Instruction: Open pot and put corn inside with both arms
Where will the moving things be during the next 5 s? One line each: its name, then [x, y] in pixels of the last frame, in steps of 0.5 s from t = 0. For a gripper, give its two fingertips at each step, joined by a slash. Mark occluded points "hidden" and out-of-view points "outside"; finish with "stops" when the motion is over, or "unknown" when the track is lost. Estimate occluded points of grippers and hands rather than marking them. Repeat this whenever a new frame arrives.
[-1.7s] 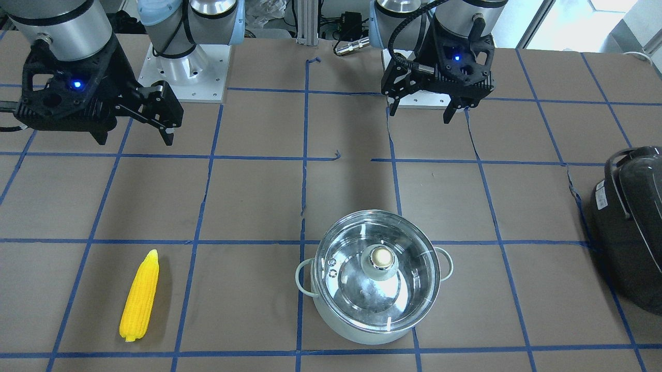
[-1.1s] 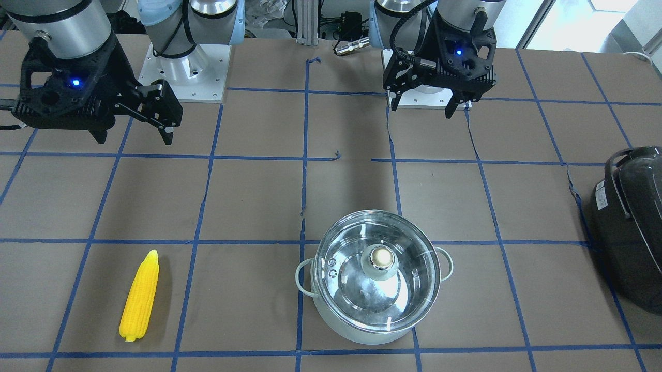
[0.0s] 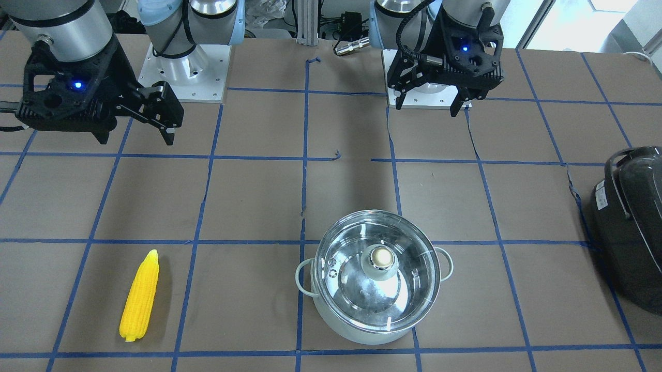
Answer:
glass pot lid: [378, 269] [378, 269] [378, 269] [378, 269] [378, 269] [378, 269] [378, 269] [378, 269] [378, 269] [378, 269] [420, 261]
robot's left gripper: [449, 114]/[399, 108] [449, 112]/[399, 106] [449, 112]/[400, 106] [449, 112]/[399, 106] [447, 113]/[397, 107] [443, 136]/[395, 131] [434, 209]/[385, 210] [407, 269]/[358, 270] [404, 268]/[356, 268] [394, 261]/[362, 261] [402, 253]/[376, 253]
robot's right gripper: [170, 141]/[110, 140] [168, 146]/[108, 145] [162, 187]/[105, 186] [149, 240]/[98, 238] [148, 281]/[102, 280] [152, 301]/[108, 300] [158, 302]/[116, 301] [165, 301]/[125, 300] [162, 301]/[131, 301] [152, 304]/[134, 304] [146, 302]/[131, 302]

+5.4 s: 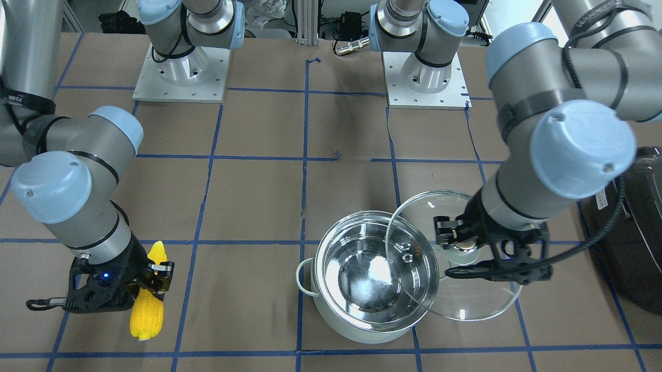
yellow corn cob: [150, 291] [239, 276] [309, 267] [334, 271] [359, 275] [380, 278] stops
glass pot lid: [454, 255] [497, 247] [526, 242] [519, 247] [512, 252] [507, 256] stops
robot's left gripper: [470, 244]/[443, 245] [546, 235]/[522, 233] [539, 237]/[518, 235] [527, 242]/[507, 240] [525, 248]/[506, 246] [536, 245]/[499, 242] [536, 214]/[490, 206] [502, 164]/[449, 155] [475, 126]/[423, 118] [474, 118]/[423, 111] [477, 118]/[426, 111]
robot's right gripper: [162, 296]/[145, 297] [226, 279]/[208, 280] [347, 259]/[328, 259] [404, 250]/[386, 249] [417, 256]/[380, 253] [419, 255]/[370, 253] [348, 245]/[294, 246] [237, 188]/[178, 193] [194, 156]/[132, 161] [182, 157]/[120, 160] [178, 158]/[116, 161]

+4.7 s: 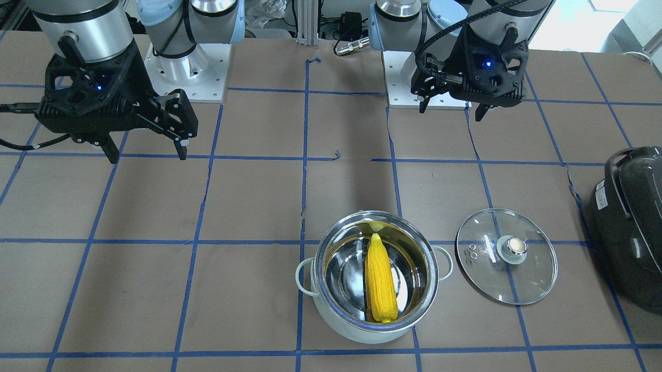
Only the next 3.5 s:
robot's left gripper: [475, 118]/[424, 111] [478, 118]/[427, 111] [482, 119]/[431, 113] [485, 120]/[434, 113] stops

